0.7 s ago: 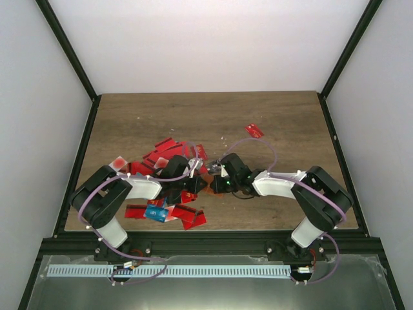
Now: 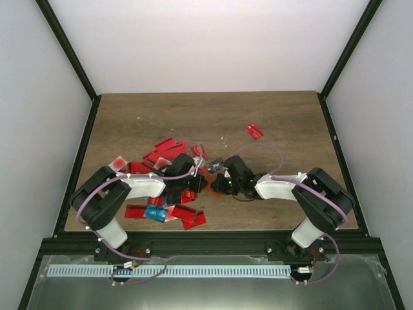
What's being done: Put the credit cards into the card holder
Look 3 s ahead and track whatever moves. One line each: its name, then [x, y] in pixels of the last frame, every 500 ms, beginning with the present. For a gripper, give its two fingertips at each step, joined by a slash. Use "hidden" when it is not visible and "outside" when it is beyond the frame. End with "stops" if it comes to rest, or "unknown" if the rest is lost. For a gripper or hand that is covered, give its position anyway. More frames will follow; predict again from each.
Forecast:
brown leather card holder: [212, 185] [216, 188] [217, 190] [221, 195] [234, 203] [245, 207] [247, 207]
robot's left gripper: [206, 183]/[206, 183] [205, 180]/[205, 180] [201, 181]/[201, 181] [207, 181]/[207, 181] [213, 189]/[213, 189] [207, 184]/[216, 188] [182, 159]/[201, 164]
robot's right gripper: [214, 188]/[214, 188] [219, 190]/[219, 190] [218, 192]/[219, 193] [220, 197]/[223, 199] [227, 200]/[234, 204] [231, 197]/[253, 207] [229, 161]/[251, 166]

